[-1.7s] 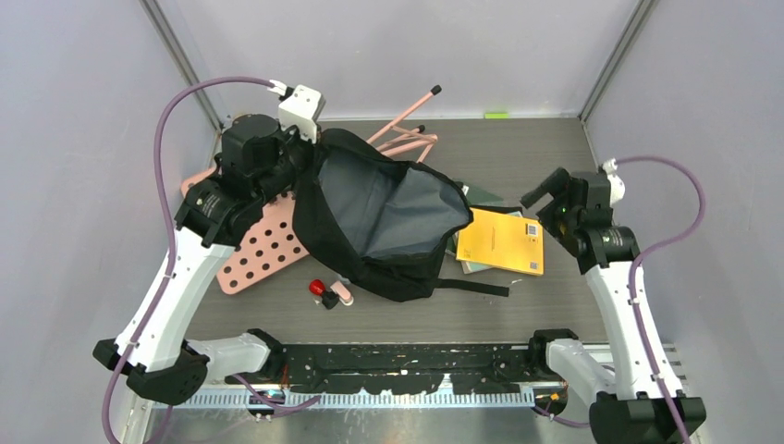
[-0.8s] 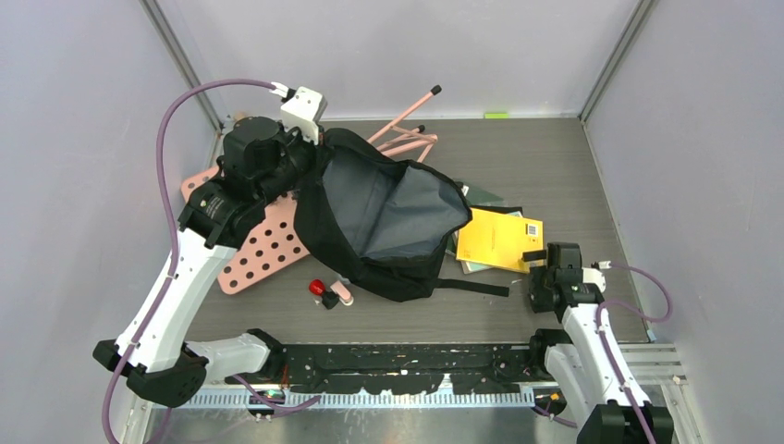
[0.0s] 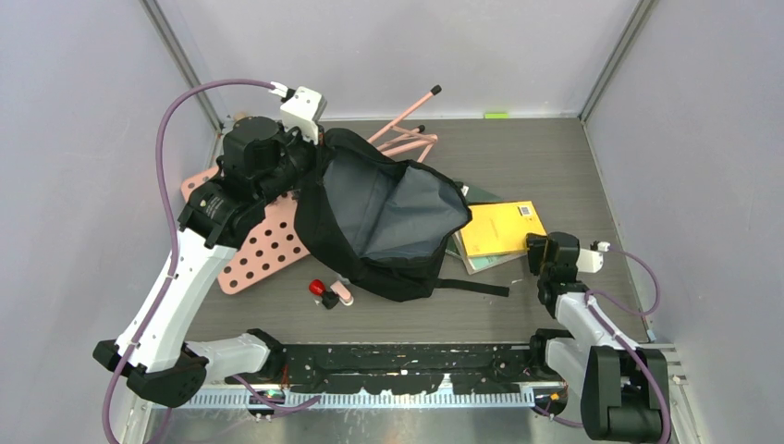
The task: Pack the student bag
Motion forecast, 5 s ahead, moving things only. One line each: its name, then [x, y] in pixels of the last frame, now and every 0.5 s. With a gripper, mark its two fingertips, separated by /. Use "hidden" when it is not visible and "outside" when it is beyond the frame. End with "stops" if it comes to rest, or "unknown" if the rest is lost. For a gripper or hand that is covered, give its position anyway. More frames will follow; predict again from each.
yellow book: [501, 229] [518, 223] [526, 224] [521, 238] [516, 251] [513, 239] [490, 195] [423, 192] [401, 221] [385, 224] [380, 214]
teal paperback book: [494, 245] [506, 251] [514, 254] stops
robot's right gripper: [529, 237]/[531, 249] [541, 214]/[543, 218] [574, 194]/[579, 198] [542, 210]/[548, 212] [517, 213]/[527, 216] [515, 229]/[521, 231] [521, 147]/[526, 151] [428, 163]/[433, 166] [403, 201]/[408, 203] [400, 193]/[405, 196] [395, 184]/[401, 188]

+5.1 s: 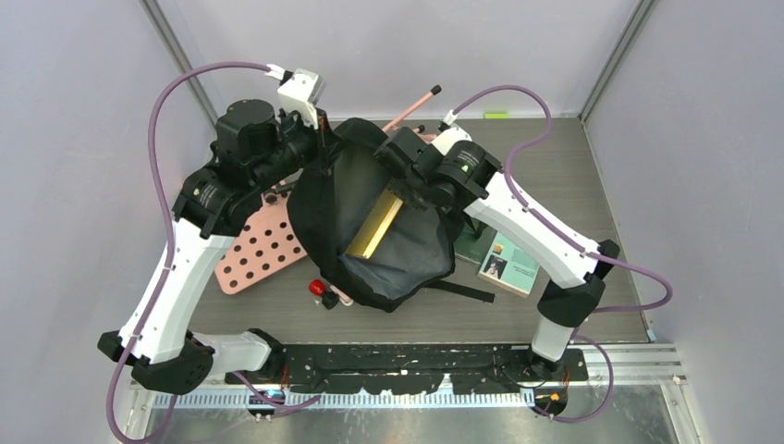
black backpack: [371, 216] [375, 216] [376, 215] [381, 216] [385, 217] [389, 221] [386, 223] [383, 225] [381, 226] stops
yellow book: [381, 215] [391, 222] [384, 218] [387, 221] [390, 223] [385, 226] [382, 227] [378, 227] [377, 227] stops
robot's left gripper: [346, 140]/[347, 140] [348, 142]/[348, 142] [348, 142]/[348, 142] [348, 143]/[348, 144] [347, 142]/[348, 142] [348, 145]/[348, 145] [345, 148]/[346, 148] [326, 154]/[327, 155] stops
robot's right gripper: [400, 186]/[405, 190] [409, 189]/[415, 193] [403, 183]/[409, 187] [394, 181]/[399, 185] [407, 187]/[412, 191] [405, 177]/[427, 191] [399, 176]/[424, 188] [487, 162]/[521, 181] [533, 234]/[559, 261] [532, 245]/[552, 270] [527, 240]/[536, 252]

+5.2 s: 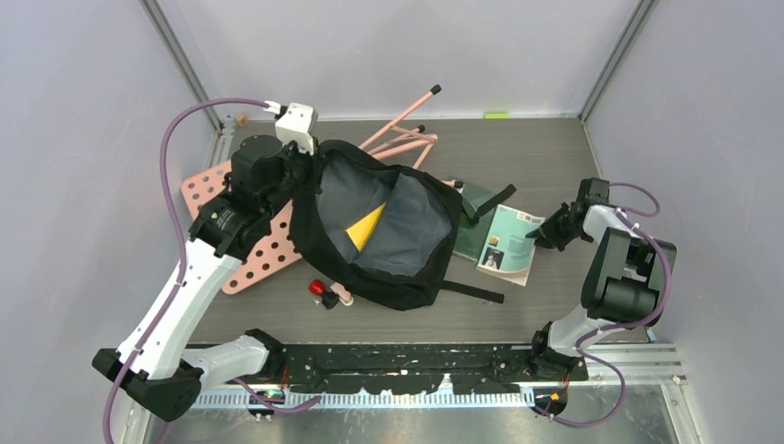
black backpack: [375, 227] [375, 248] [380, 265] [382, 269] [382, 269] [382, 269] [382, 269] [382, 269] [382, 269] [384, 267] [387, 263]
yellow book: [370, 229] [369, 249] [376, 268] [379, 272] [379, 272] [379, 272] [379, 272] [379, 272] [379, 272] [379, 269] [381, 264]
teal paperback book: [511, 244] [515, 241] [530, 216] [504, 194] [453, 182] [403, 169] [369, 175] [344, 192] [320, 210] [335, 222] [350, 235]
robot's left gripper: [324, 159]/[327, 160] [304, 160]/[342, 171] [308, 162]/[348, 176] [350, 171]/[379, 182] [372, 172]/[394, 180] [372, 176]/[394, 182] [374, 186]/[378, 187] [336, 219]/[342, 219] [317, 220]/[324, 220] [332, 232]/[339, 232] [341, 254]/[347, 254]
robot's right gripper: [530, 241]/[531, 242] [532, 238]/[535, 242] [553, 209]/[556, 213] [556, 163]/[559, 167] [466, 135]/[469, 137] [413, 145]/[415, 146] [400, 156]/[406, 156] [424, 181]/[451, 184] [384, 249]/[414, 244] [411, 242]/[412, 242] [406, 217]/[406, 217]

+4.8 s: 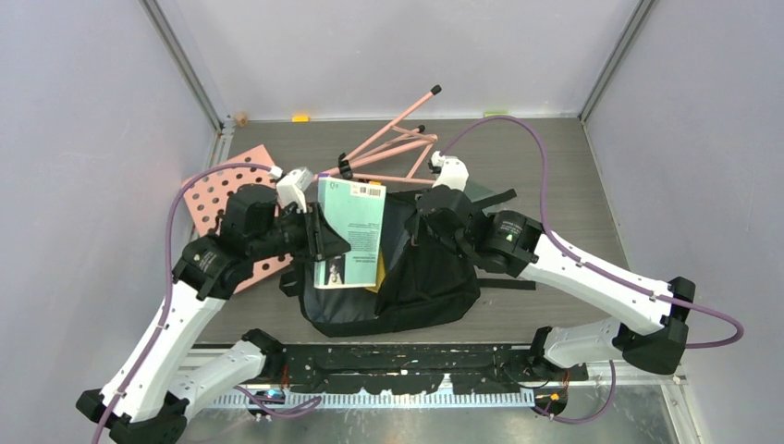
teal paperback book: [349, 233] [352, 238] [355, 243] [357, 247] [369, 237] [375, 240] [379, 246] [381, 251] [381, 256] [383, 259] [378, 255]
robot's left gripper: [342, 244]/[348, 245] [345, 262]/[352, 262] [363, 257]/[369, 256] [352, 257]/[359, 257] [376, 246]/[381, 245] [385, 247]/[393, 247] [355, 240]/[375, 240] [349, 236]/[372, 237] [305, 230]/[344, 237] [310, 255]/[318, 256] [309, 240]/[310, 240]
robot's right gripper: [410, 223]/[411, 223] [401, 212]/[402, 212] [390, 211]/[390, 210] [386, 210]/[387, 210] [384, 209]/[384, 209] [383, 209]/[383, 209] [387, 208]/[387, 208] [398, 207]/[399, 207] [437, 219]/[437, 219] [450, 232]/[454, 233] [441, 209]/[479, 216]

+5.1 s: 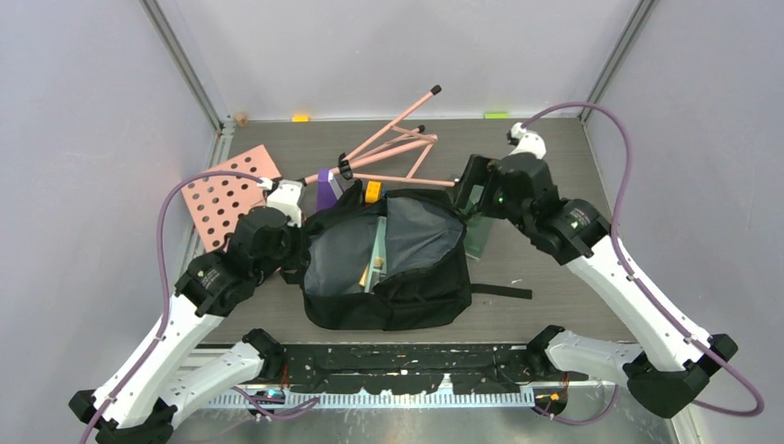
black backpack: [385, 260] [378, 261] [376, 261] [374, 266] [372, 273] [370, 277] [369, 281] [371, 285] [372, 287] [364, 284] [353, 280]
yellow book: [372, 258] [366, 258] [364, 258] [362, 260] [359, 265] [358, 267] [356, 270] [356, 274] [356, 277] [350, 275] [342, 272]
teal paperback book: [377, 254] [370, 254] [367, 254] [365, 257] [363, 262] [361, 265] [360, 268] [360, 273] [359, 277] [353, 277] [346, 276]
dark green book: [467, 220] [467, 220] [467, 220] [467, 227] [467, 239] [467, 247] [465, 253] [460, 270] [456, 285] stops
robot's left gripper: [307, 239]/[308, 239] [295, 235]/[296, 235] [298, 232]/[298, 232] [300, 231]/[301, 231] [298, 233]/[299, 233] [297, 233]/[298, 233] [298, 233]/[299, 233] [304, 234]/[305, 234] [303, 234]/[304, 234] [295, 232]/[295, 233] [286, 221]/[287, 221]
robot's right gripper: [456, 190]/[494, 198] [485, 173]/[515, 186] [471, 158]/[491, 169] [463, 176]/[479, 187] [466, 203]/[480, 212] [462, 202]/[477, 212] [458, 211]/[468, 218] [462, 233]/[468, 238] [453, 239]/[457, 242] [473, 210]/[473, 210] [478, 227]/[498, 232]

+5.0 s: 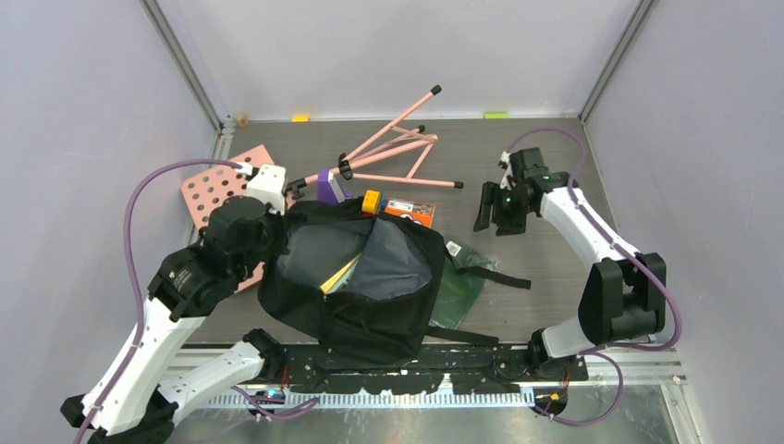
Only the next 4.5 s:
black backpack: [353, 280] [363, 264] [387, 237] [414, 204] [415, 185] [409, 171] [408, 168] [408, 165] stops
yellow book: [342, 272] [357, 258] [387, 236] [412, 208] [409, 193] [399, 183] hidden hidden hidden hidden
teal paperback book: [345, 276] [357, 265] [383, 246] [407, 216] hidden hidden hidden hidden hidden hidden
robot's left gripper: [286, 220]/[287, 220] [313, 186]/[313, 186] [394, 141]/[394, 142] [438, 106]/[439, 106] [432, 83]/[432, 83] [390, 69]/[390, 69] [375, 77]/[402, 84] [348, 143]/[380, 157] [389, 262]/[413, 270] [400, 279]/[418, 282]
robot's right gripper: [477, 229]/[497, 234] [480, 260]/[506, 269] [506, 208]/[534, 221] [522, 204]/[550, 221] [524, 206]/[550, 223] [521, 221]/[546, 238] [515, 231]/[539, 249] [496, 264]/[516, 281] [480, 274]/[496, 289] [483, 276]/[495, 289]

